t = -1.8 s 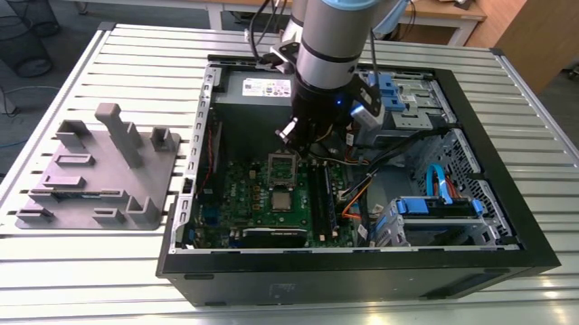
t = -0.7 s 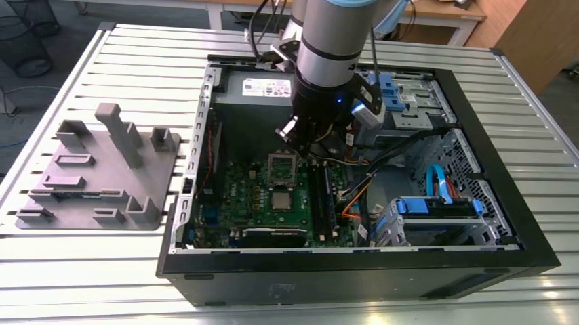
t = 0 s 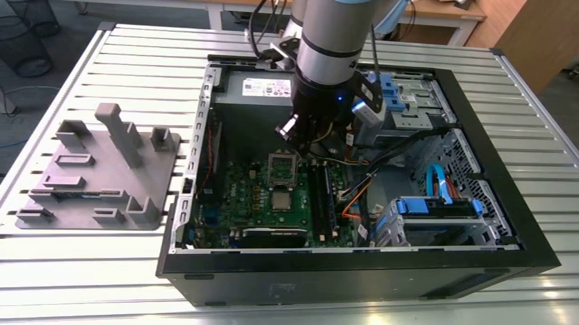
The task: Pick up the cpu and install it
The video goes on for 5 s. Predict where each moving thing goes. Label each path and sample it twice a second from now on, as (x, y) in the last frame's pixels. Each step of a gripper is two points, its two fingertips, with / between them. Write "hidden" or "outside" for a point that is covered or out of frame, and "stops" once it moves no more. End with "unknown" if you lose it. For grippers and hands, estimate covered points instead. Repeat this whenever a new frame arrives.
metal CPU socket load plate: (281, 170) (281, 170) (281, 170) (281, 170) (281, 171) (281, 171) (280, 172) (280, 174) (280, 175) (280, 180) (281, 191)
gripper: (305, 155)/(305, 155) (304, 155)/(304, 155) (304, 154)/(303, 155) (303, 155)/(303, 155) (303, 156)/(303, 157) (304, 158)/(304, 158) (304, 161)/(304, 161) (305, 164)/(304, 165) (305, 169)/(305, 169) (306, 173)/(305, 173) (306, 176)/(306, 176)

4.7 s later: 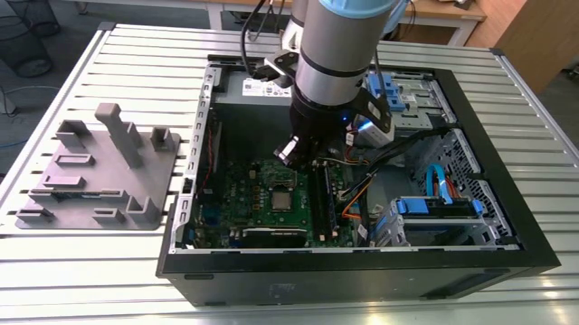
metal CPU socket load plate: (280, 182) (281, 197) stops
gripper: (306, 175)/(306, 175) (306, 176)/(306, 177) (306, 177)/(306, 178) (306, 177)/(305, 177) (305, 178)/(305, 178) (303, 182)/(303, 182) (302, 182)/(302, 183) (302, 182)/(302, 183) (302, 185)/(302, 185) (303, 189)/(302, 189) (302, 189)/(302, 190)

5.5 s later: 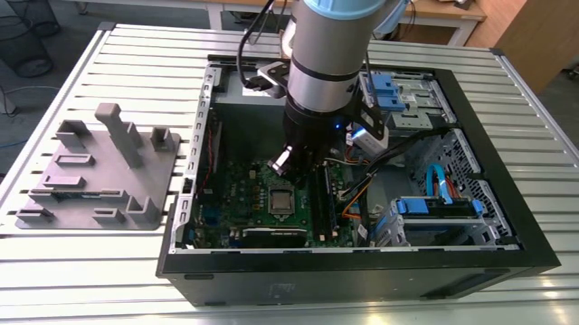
gripper: (301, 189)/(301, 190) (301, 189)/(301, 190) (301, 190)/(301, 190) (299, 190)/(299, 190) (298, 190)/(298, 190) (298, 190)/(298, 190) (298, 190)/(298, 190) (298, 189)/(298, 190) (299, 185)/(298, 185) (299, 181)/(299, 181) (299, 177)/(299, 177)

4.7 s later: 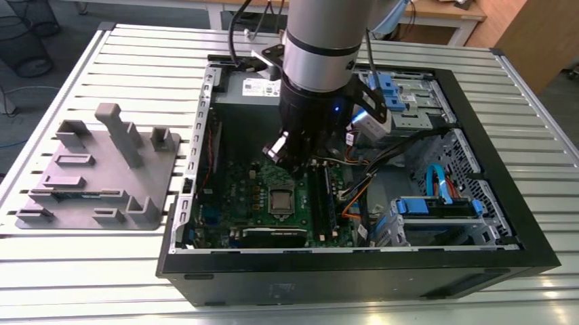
gripper: (299, 180)/(299, 180) (299, 173)/(299, 173) (298, 167)/(298, 167) (298, 162)/(298, 162) (301, 161)/(300, 161) (302, 161)/(302, 161) (305, 161)/(304, 161) (305, 157)/(304, 158) stops

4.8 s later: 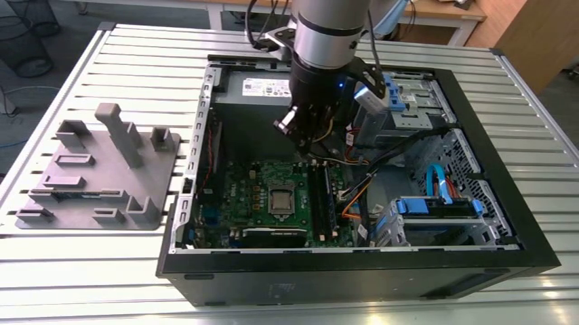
gripper: (305, 154)/(305, 155) (305, 155)/(305, 155) (305, 155)/(304, 155) (304, 156)/(304, 156) (303, 158)/(303, 158) (304, 163)/(303, 163) (304, 170)/(304, 170) (305, 172)/(304, 172) (304, 173)/(304, 173) (304, 175)/(304, 175) (304, 179)/(304, 179)

